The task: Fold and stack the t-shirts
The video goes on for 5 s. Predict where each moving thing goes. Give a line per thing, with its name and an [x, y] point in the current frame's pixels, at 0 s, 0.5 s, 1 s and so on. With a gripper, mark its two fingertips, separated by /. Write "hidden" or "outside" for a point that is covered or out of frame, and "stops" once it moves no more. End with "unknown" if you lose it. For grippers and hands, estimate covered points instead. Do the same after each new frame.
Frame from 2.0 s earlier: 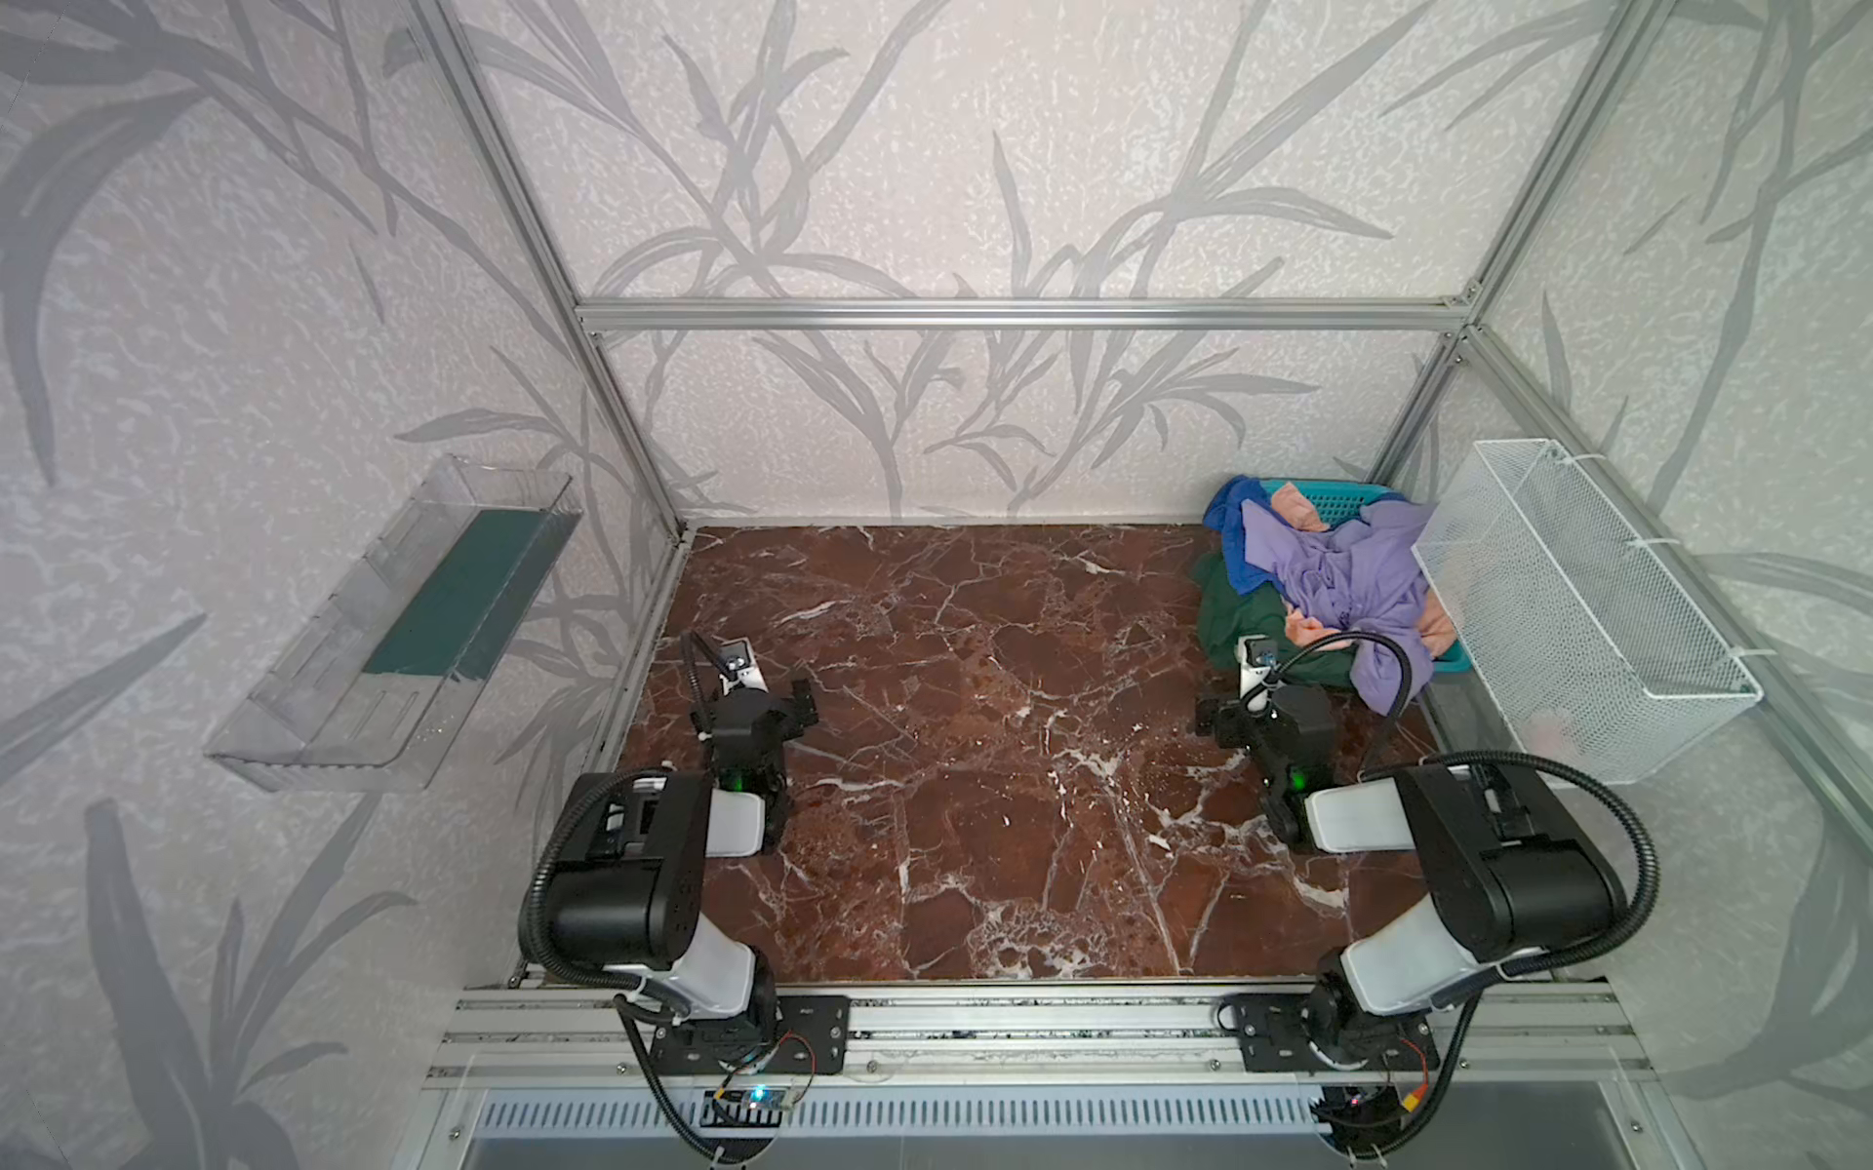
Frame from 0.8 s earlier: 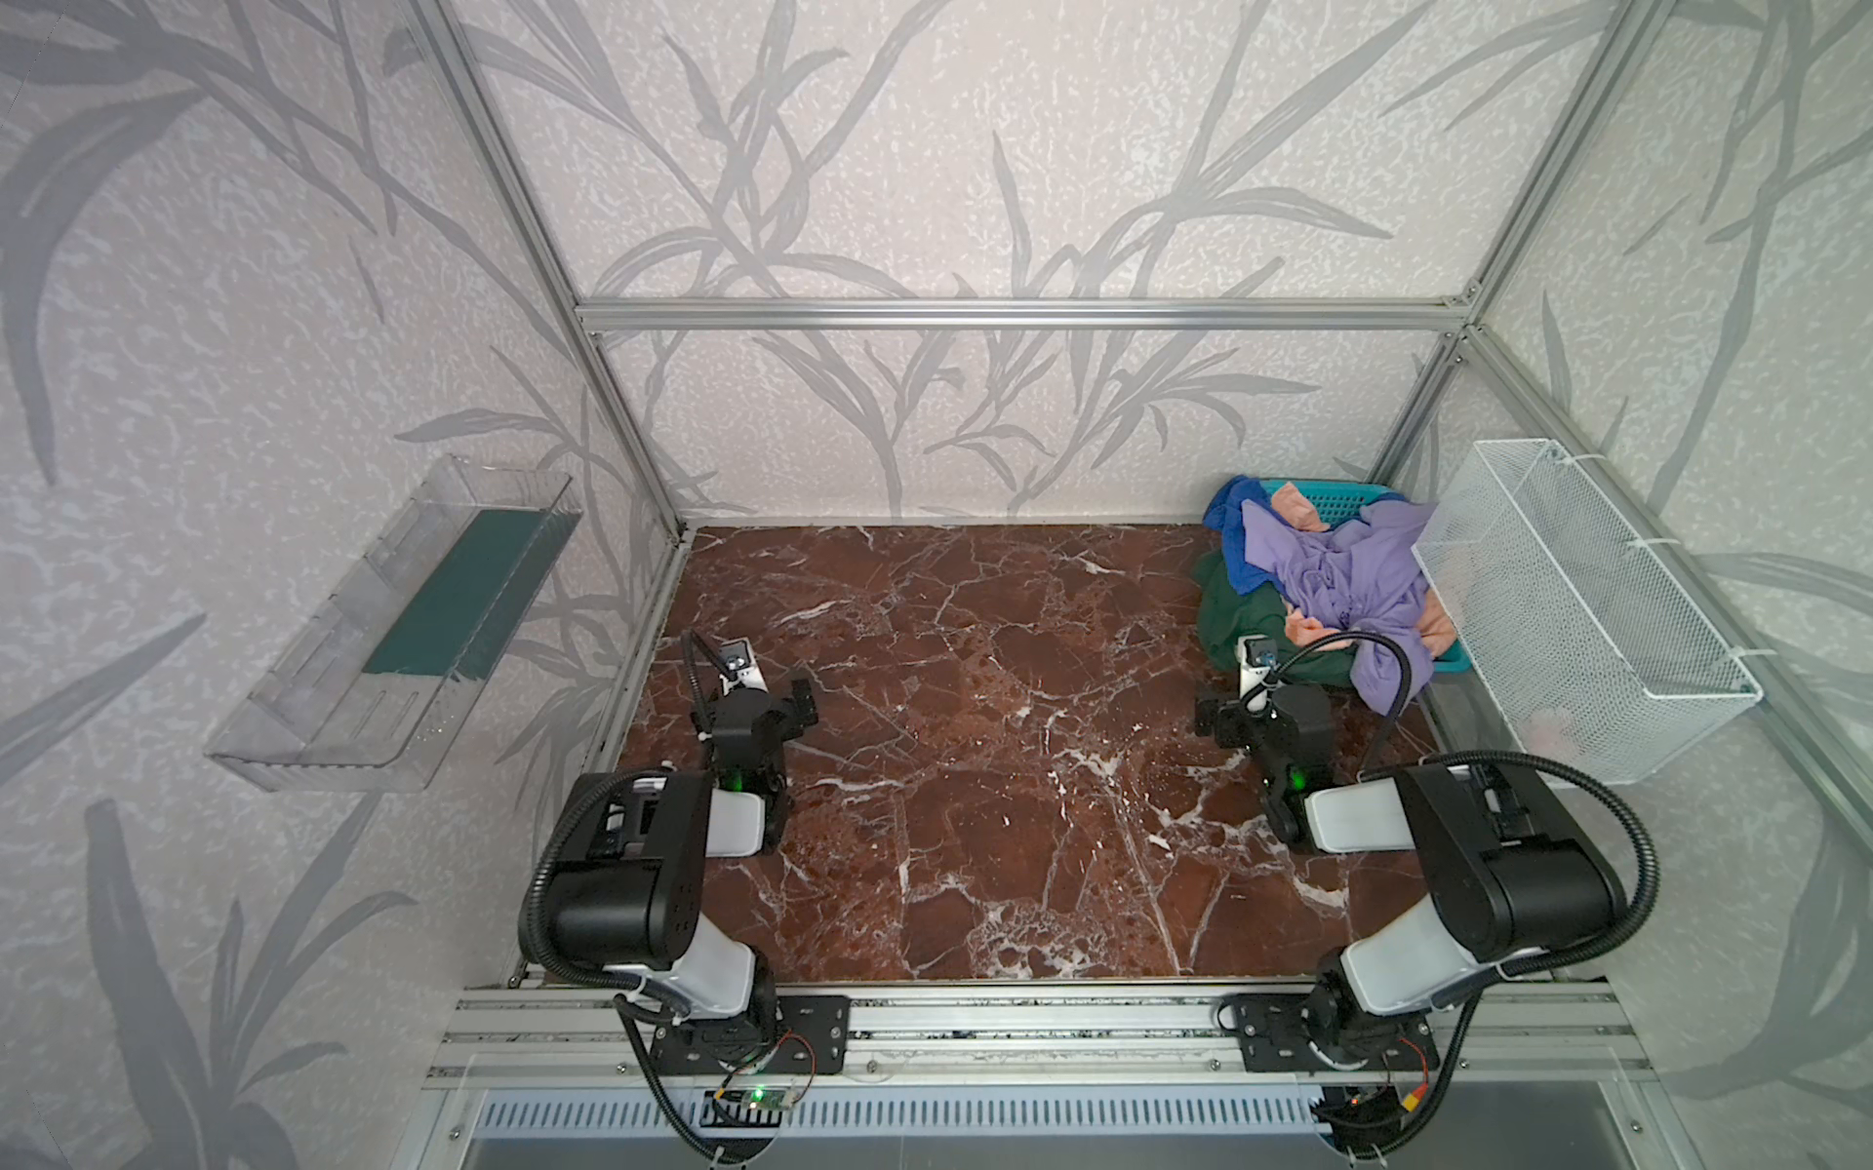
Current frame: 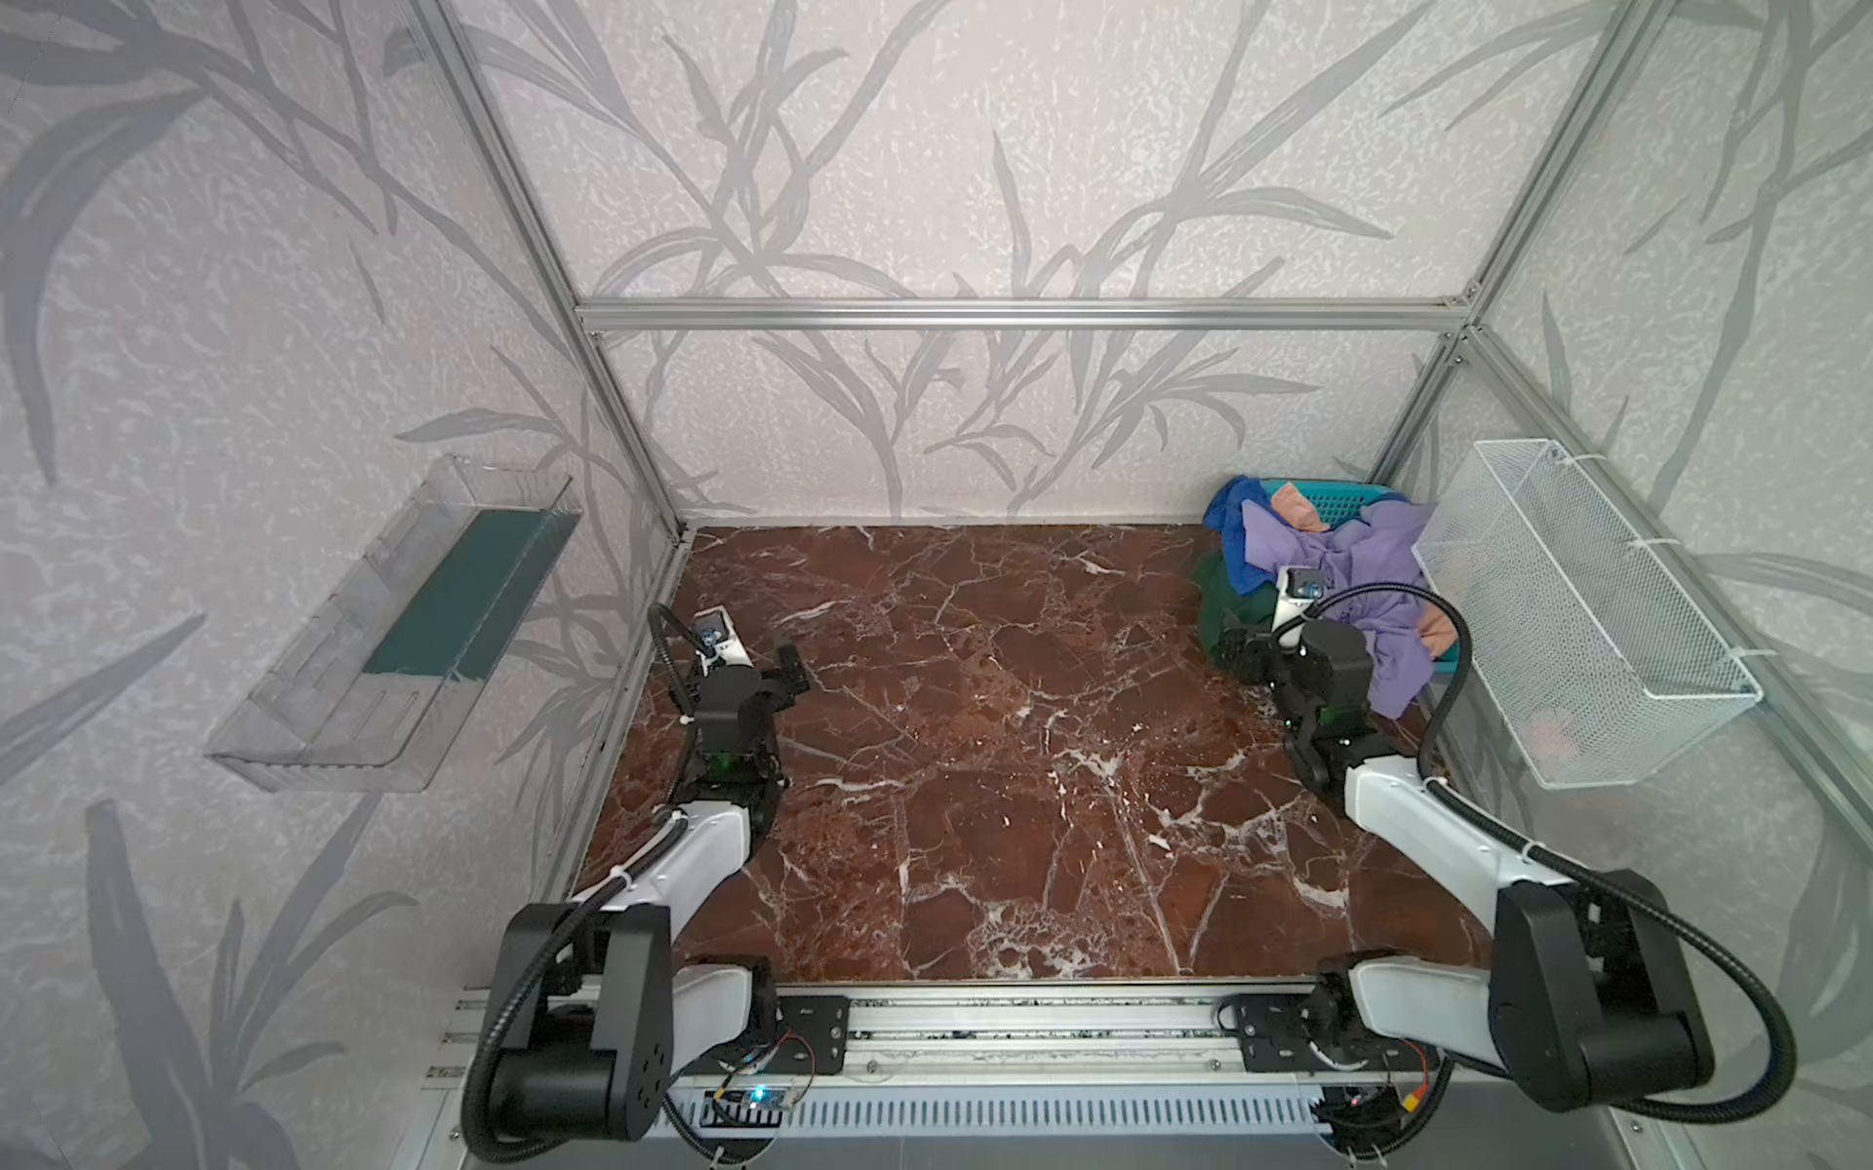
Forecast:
purple printed t-shirt: [1352, 585] [1352, 585] [1352, 585] [1352, 585] [1352, 586] [1349, 591] [1288, 550] [1121, 629] [1121, 641] stops
robot's left gripper: [702, 660]/[776, 635] [803, 596]/[875, 582] [875, 623]/[938, 617] [889, 634]/[950, 629] [890, 635]/[950, 629] [891, 639]/[951, 632] [895, 631]/[955, 624] [819, 650]/[889, 632] [780, 670]/[852, 645] [835, 653]/[903, 637] [902, 647]/[961, 631]
robot's right gripper: [1228, 613]/[1304, 616] [1243, 551]/[1319, 564] [1243, 566]/[1289, 574] [1245, 550]/[1288, 557] [1265, 536]/[1266, 536] [1301, 484]/[1304, 485] [1237, 399]/[1239, 399] [1020, 452]/[1022, 451] [970, 511]/[1003, 506] [1062, 567]/[1129, 560] [1159, 673]/[1230, 685]

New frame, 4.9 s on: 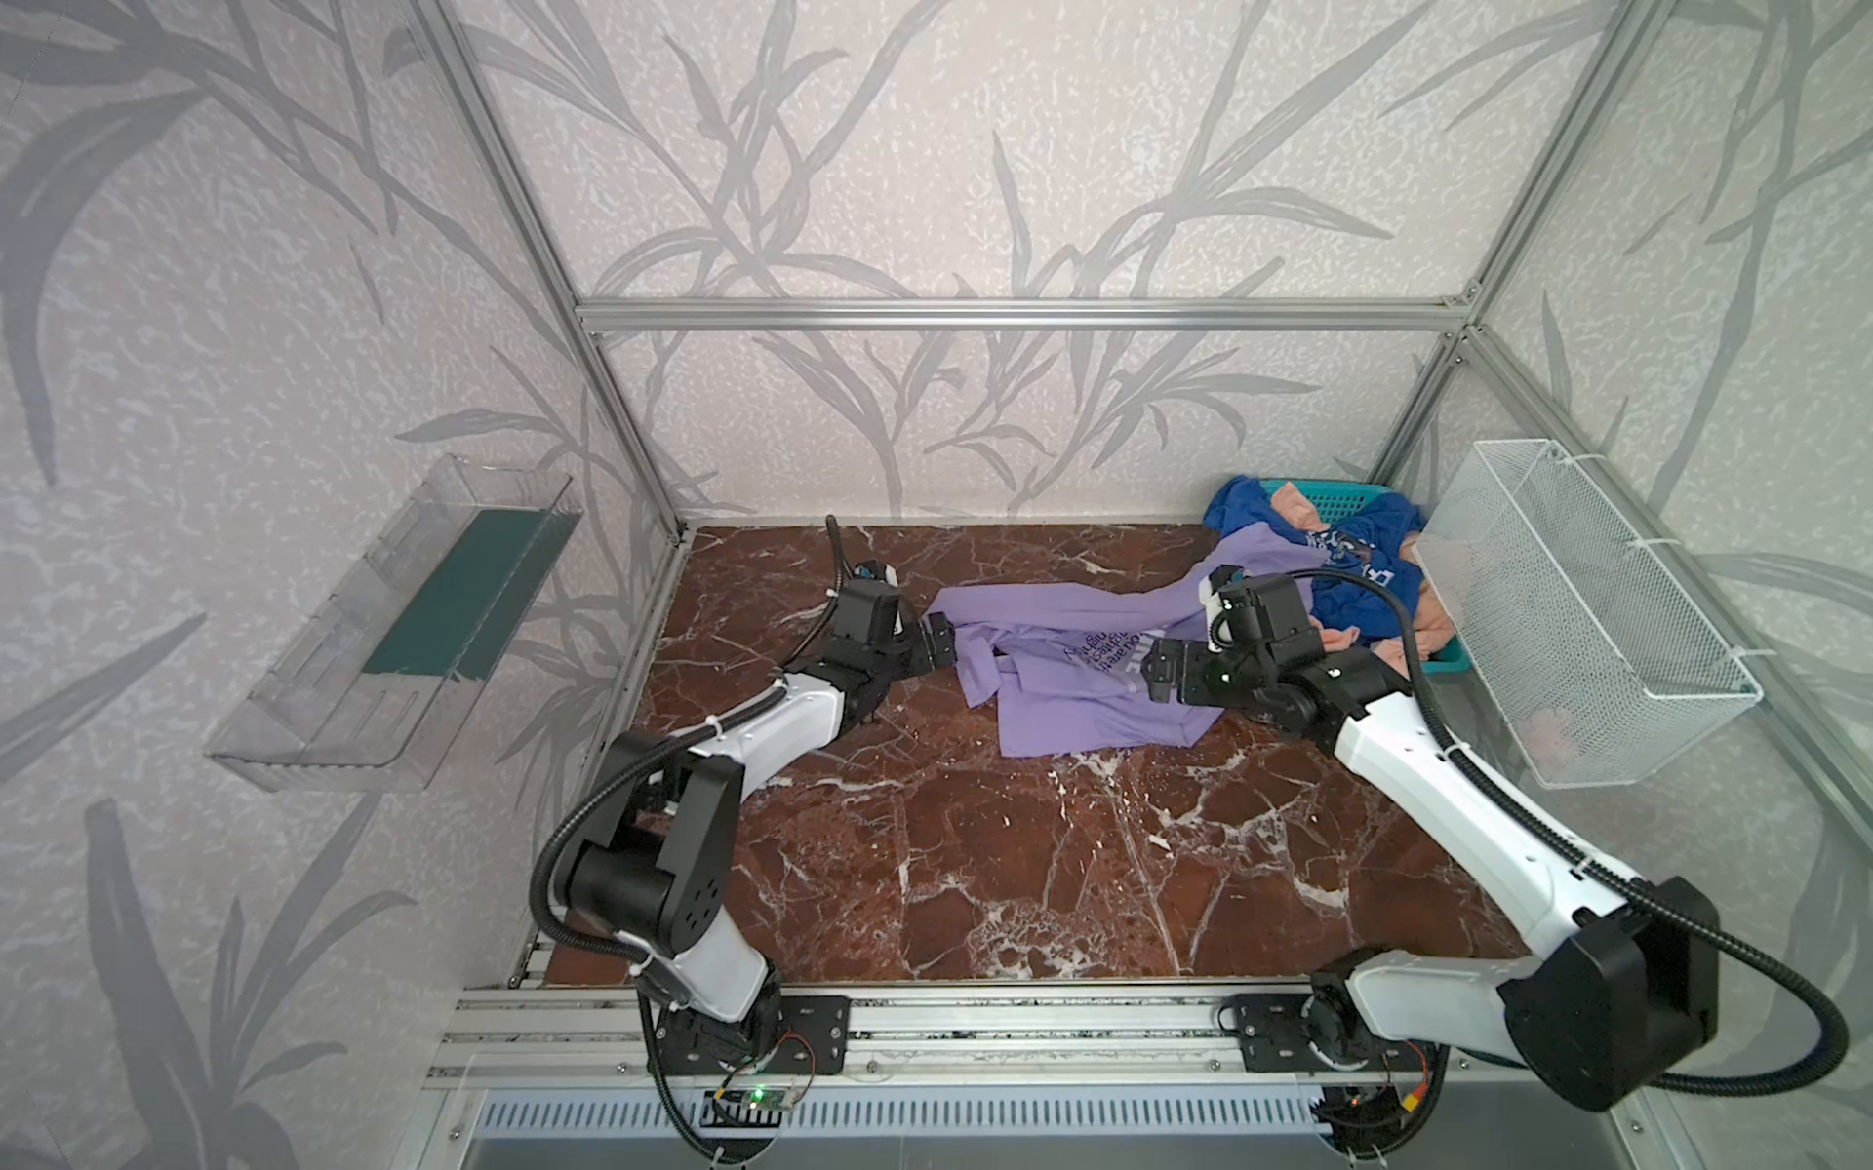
purple printed t-shirt: [1115, 646] [1115, 646] [1121, 643] [1028, 671] [992, 682] [983, 668] [974, 655] [974, 655] [975, 655] [975, 655] [989, 620]
robot's left gripper: [891, 646]/[952, 630] [947, 669]/[994, 656] [965, 667]/[966, 666] [816, 669]/[817, 668] [789, 671]/[790, 671] [791, 682]/[792, 681] [751, 704]/[752, 703] [751, 725]/[774, 710] [763, 735]/[787, 719] [768, 728]/[777, 721] [774, 645]/[775, 645]
robot's right gripper: [1145, 666]/[1217, 672] [1157, 709]/[1225, 726] [1146, 735]/[1213, 757] [1121, 733]/[1186, 748] [1079, 723]/[1136, 732] [1057, 724]/[1063, 725] [1054, 634]/[1055, 634] [1088, 664]/[1139, 657] [1040, 721]/[1088, 723] [1044, 704]/[1055, 704] [1078, 628]/[1080, 628]

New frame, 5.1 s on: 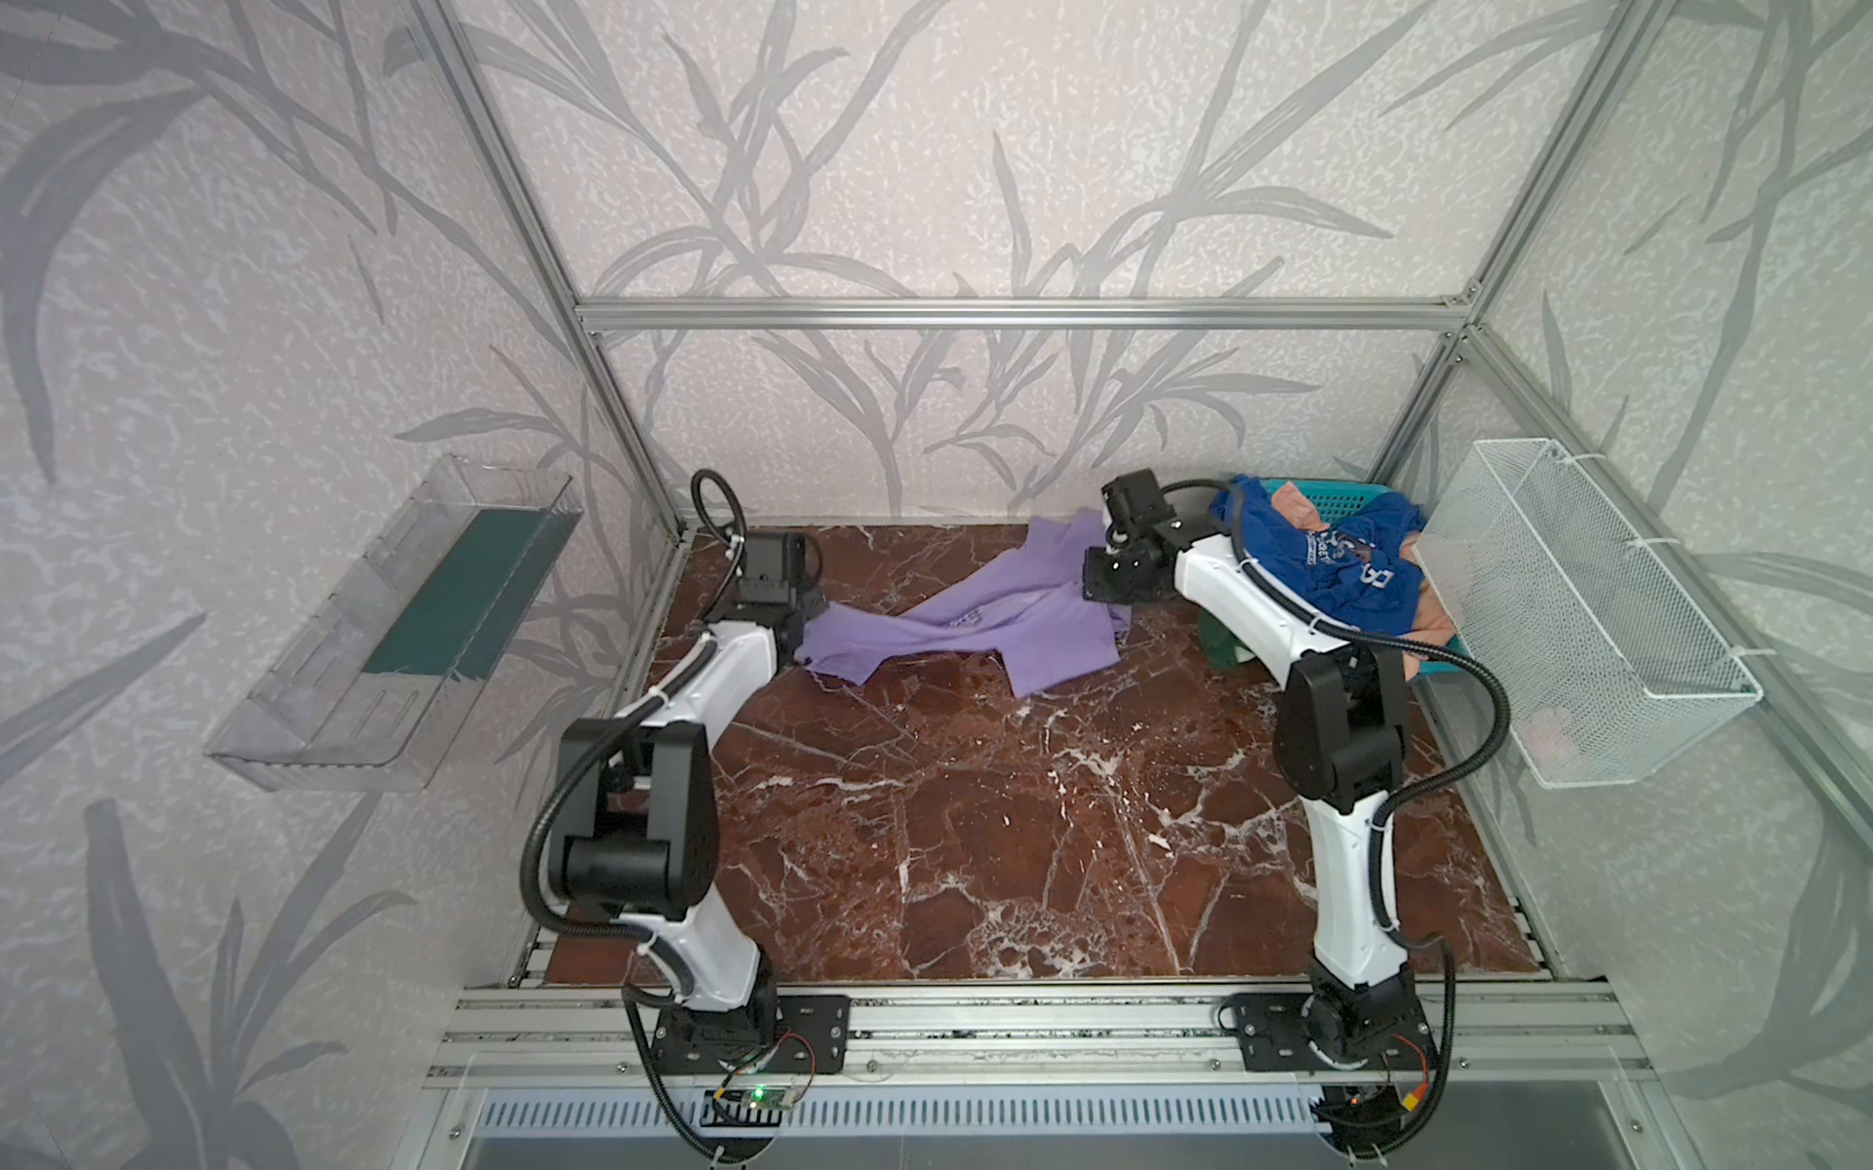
purple printed t-shirt: [992, 611] [1021, 573] [1021, 655] [1021, 693] [1021, 694] [1018, 696] [996, 705] [985, 720] stops
robot's left gripper: [780, 598]/[781, 597] [783, 516]/[784, 515] [752, 735]/[808, 708] [772, 714]/[834, 688] [805, 705]/[866, 681] [818, 727]/[866, 697] [776, 788]/[823, 747] [744, 801]/[793, 753] [748, 762]/[808, 717] [794, 691]/[855, 658] [814, 657]/[872, 626]
robot's right gripper: [1098, 589]/[1099, 589] [1212, 594]/[1214, 594] [1198, 774]/[1258, 784] [1118, 714]/[1173, 720] [1064, 693]/[1115, 694] [1059, 692]/[1109, 690] [1043, 700]/[1094, 695] [1019, 724]/[1071, 718] [1013, 669]/[1075, 663] [1083, 571]/[1137, 571] [1091, 549]/[1140, 550]

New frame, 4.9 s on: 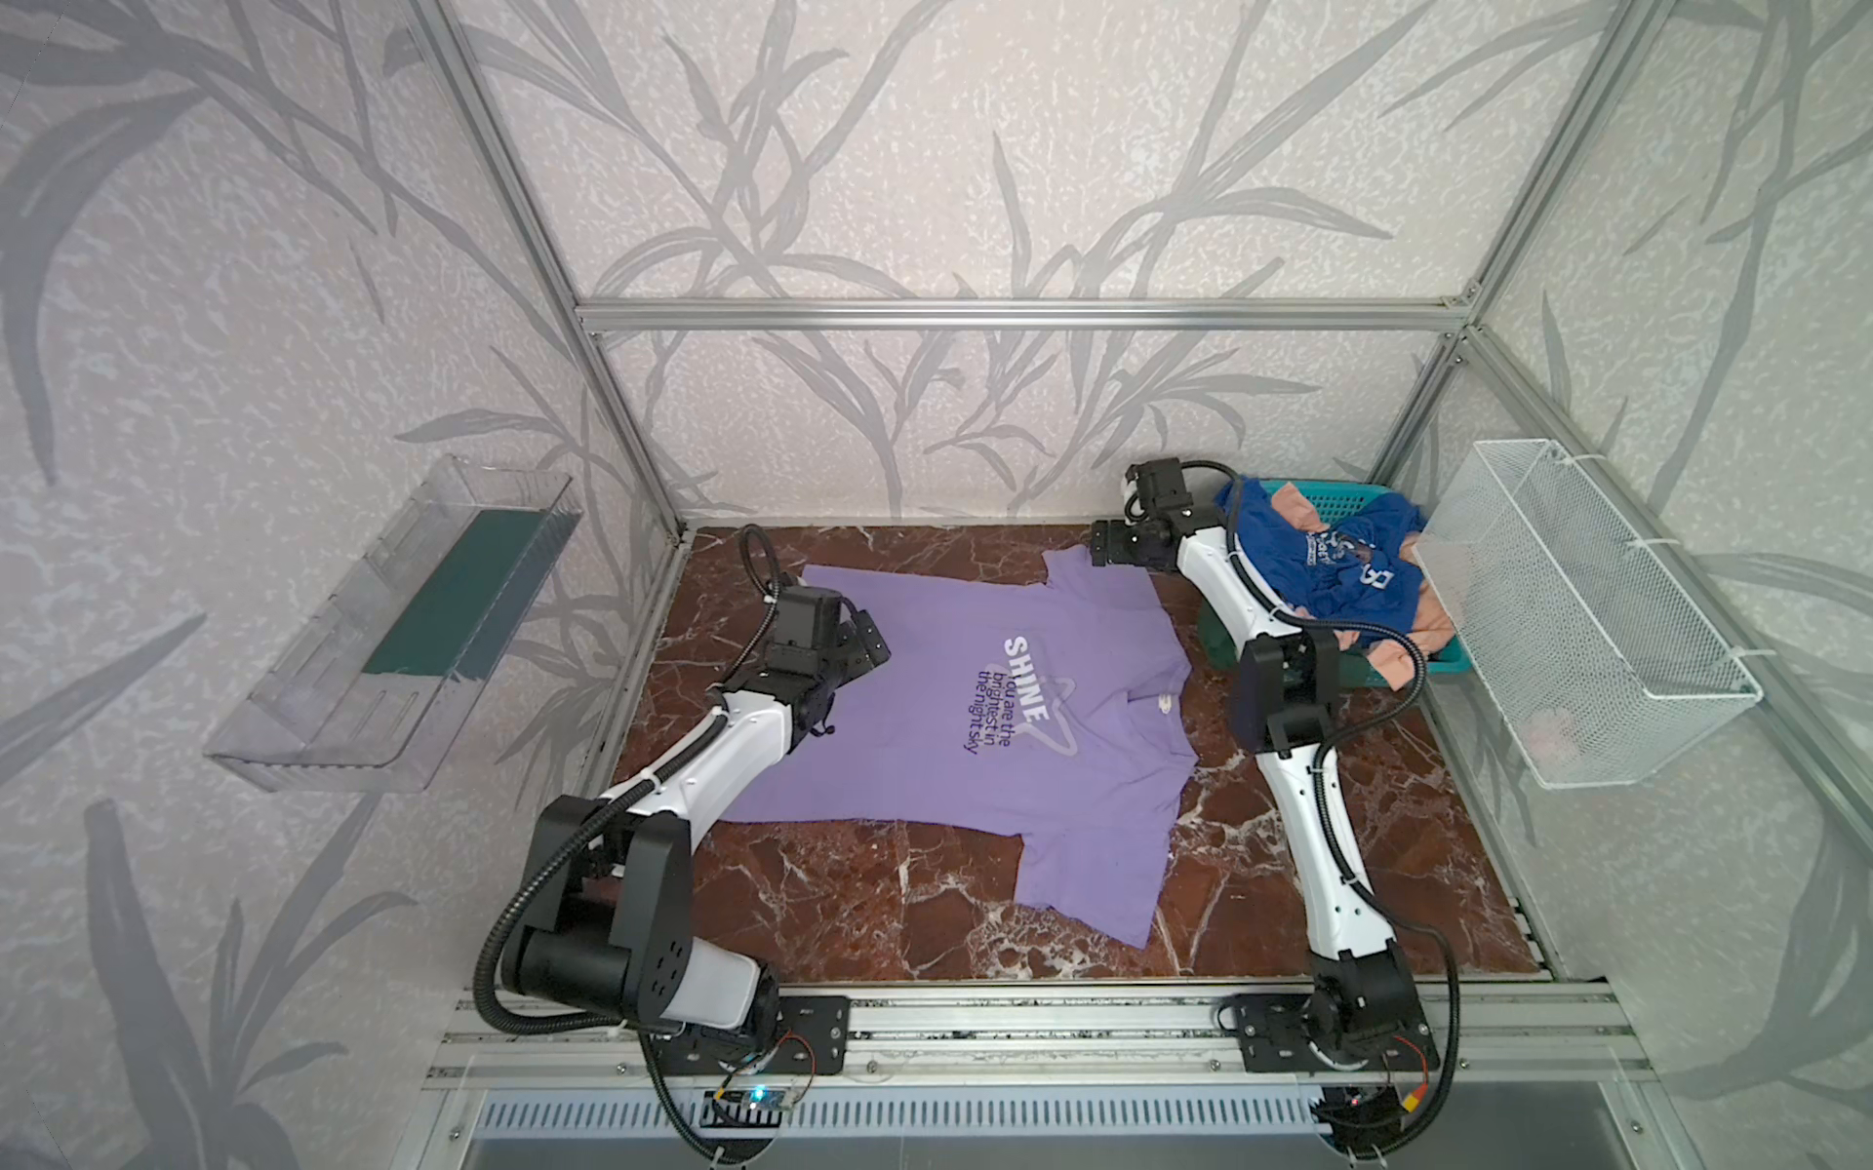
robot's left gripper: [813, 663]/[871, 631] [824, 644]/[880, 613] [818, 642]/[873, 610] [815, 642]/[870, 609] [801, 638]/[852, 603] [799, 577]/[841, 548] [799, 586]/[835, 558] [796, 582]/[827, 552] [801, 575]/[828, 547] [824, 569]/[836, 557] [829, 570]/[830, 569]
robot's right gripper: [1092, 547]/[1141, 548] [1098, 560]/[1144, 565] [1107, 561]/[1150, 563] [1116, 566]/[1153, 567] [1117, 565]/[1123, 566] [1117, 568]/[1118, 568] [1108, 566]/[1110, 566] [1109, 578]/[1110, 578] [1108, 575]/[1109, 575] [1105, 558]/[1106, 558] [1108, 548]/[1109, 548]

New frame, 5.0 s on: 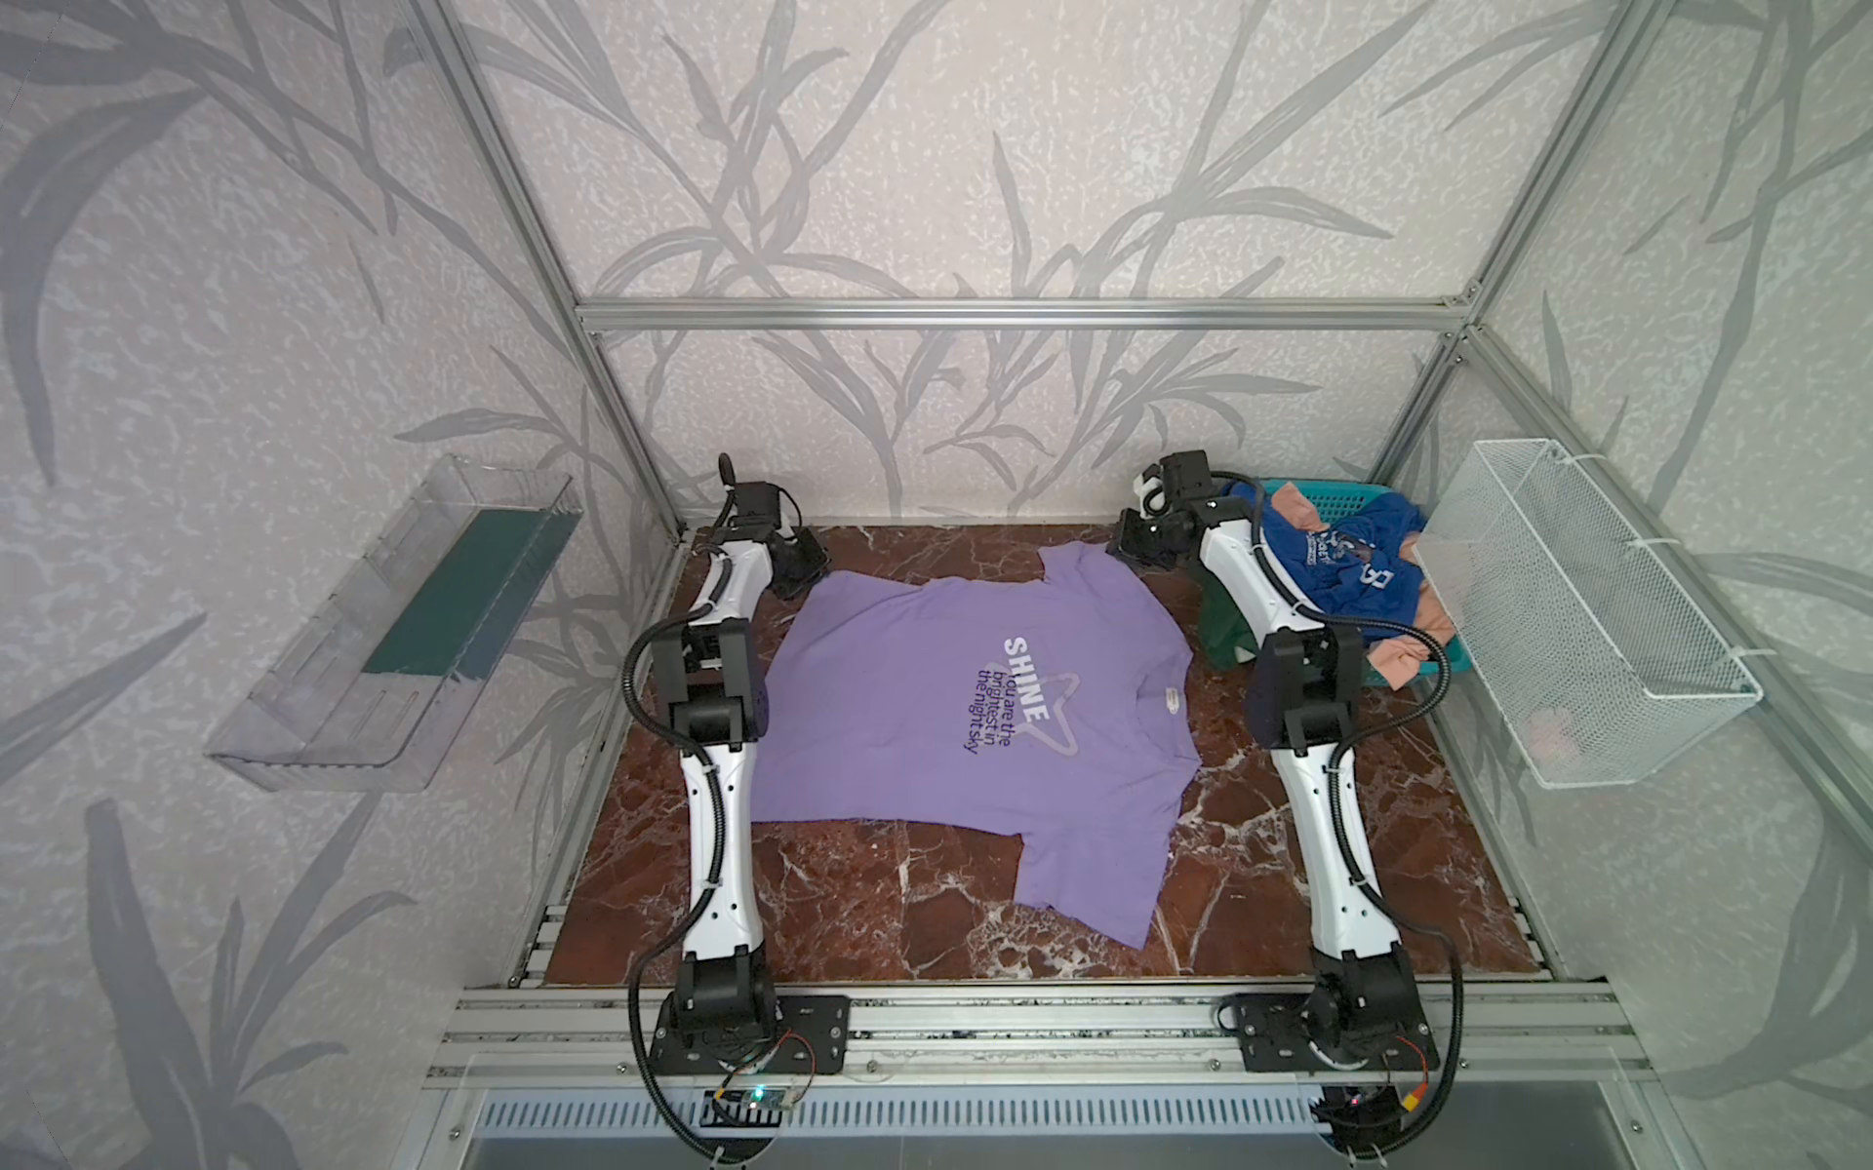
robot's left gripper: [829, 569]/[830, 569] [823, 572]/[824, 572] [803, 565]/[803, 565] [800, 558]/[801, 557] [791, 569]/[792, 568] [783, 586]/[784, 586] [783, 592]/[783, 592] [781, 597]/[782, 596] [778, 593]/[779, 592] [779, 608]/[780, 607] [776, 641]/[786, 631]
robot's right gripper: [1108, 548]/[1109, 548] [1107, 541]/[1108, 542] [1111, 522]/[1112, 522] [1113, 525]/[1114, 525] [1131, 532]/[1132, 532] [1141, 560]/[1142, 560] [1148, 584]/[1149, 584] [1155, 592]/[1156, 592] [1159, 589]/[1160, 589] [1166, 607]/[1167, 607] [1148, 634]/[1165, 639]

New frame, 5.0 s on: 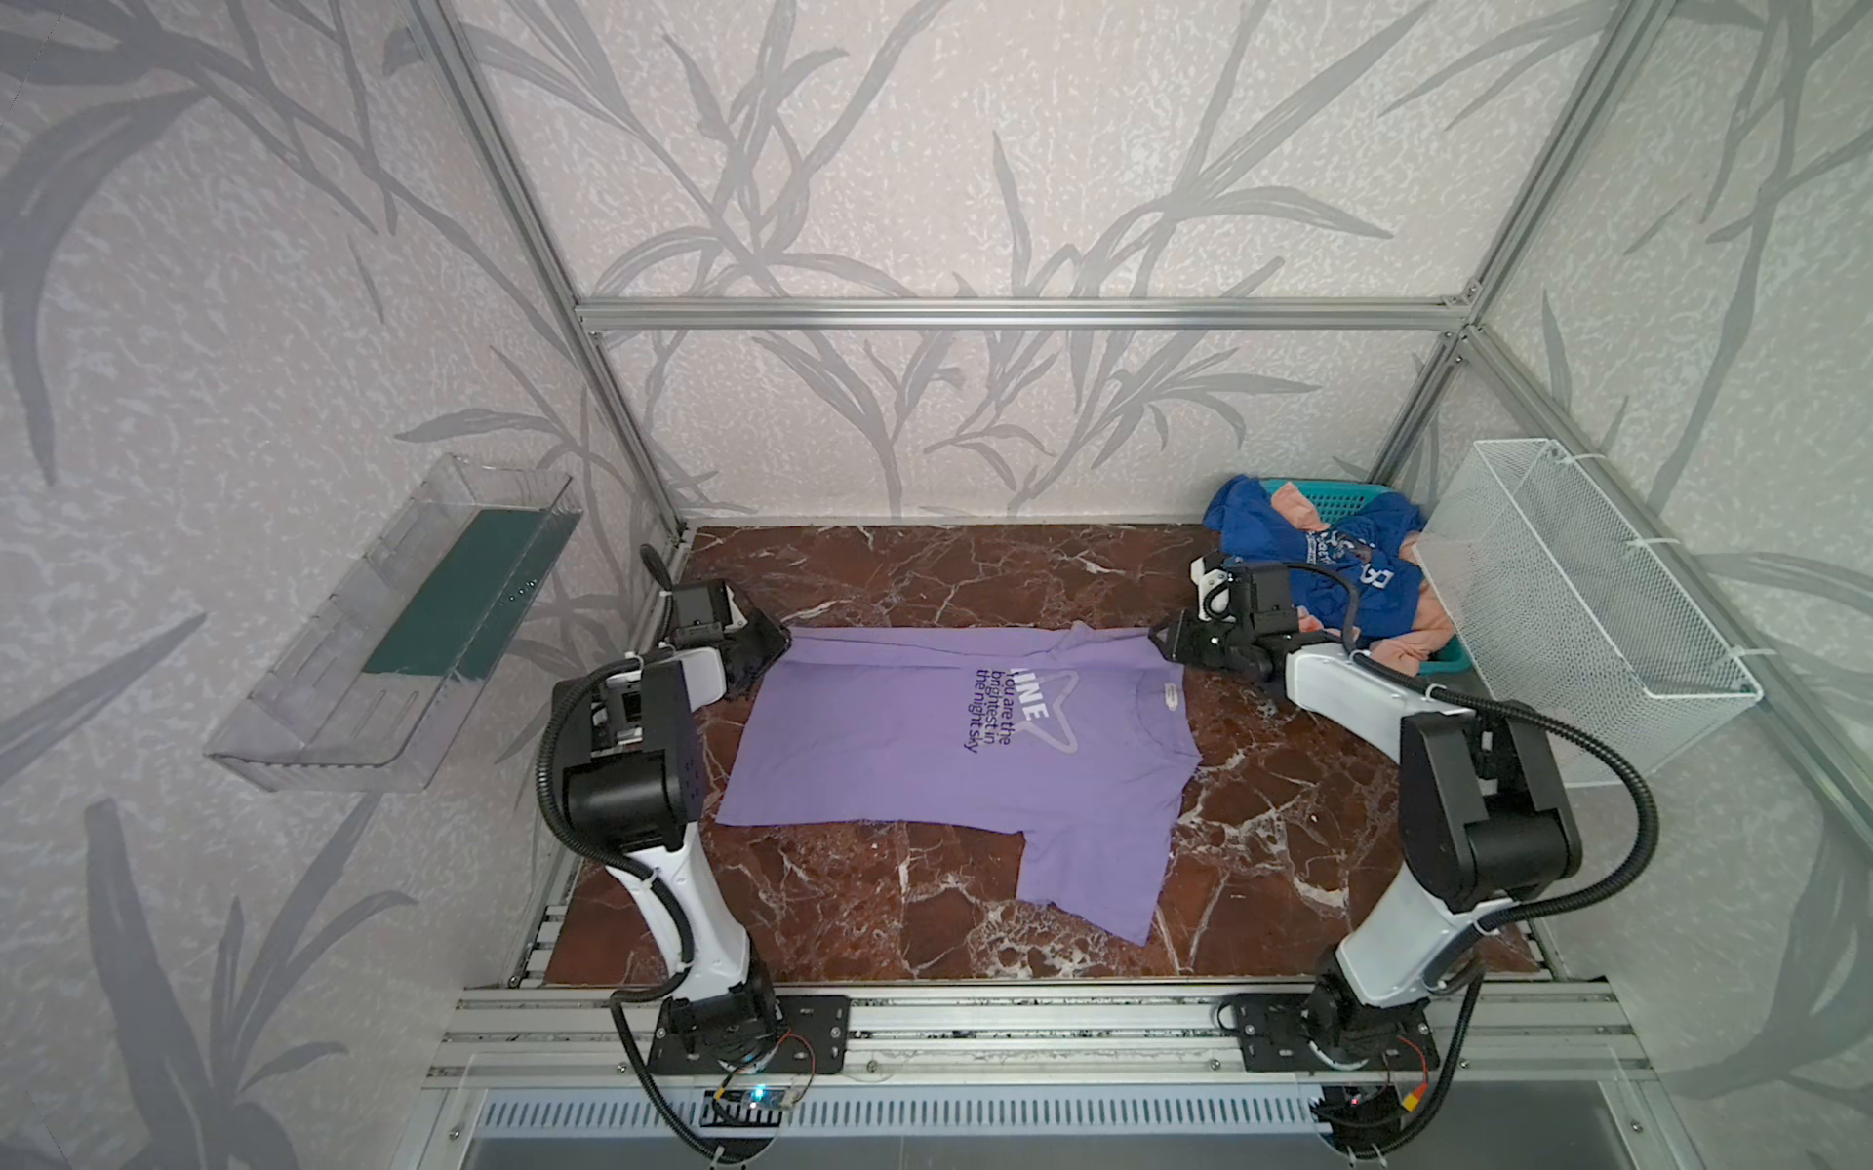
robot's left gripper: [776, 641]/[786, 631] [743, 657]/[774, 625] [813, 650]/[859, 618] [858, 637]/[906, 611] [866, 638]/[912, 613] [866, 640]/[912, 616] [865, 645]/[911, 621] [866, 650]/[912, 626] [946, 666]/[996, 655] [1032, 694]/[1084, 697] [1021, 696]/[1074, 699]
robot's right gripper: [1148, 634]/[1165, 638] [1122, 652]/[1162, 659] [1072, 621]/[1107, 624] [1061, 626]/[1088, 626] [1076, 626]/[1077, 626] [1084, 661]/[1085, 661] [1078, 711]/[1088, 710] [1052, 714]/[1084, 712] [1136, 680]/[1172, 689] [1128, 680]/[1154, 688] [1111, 709]/[1131, 711]

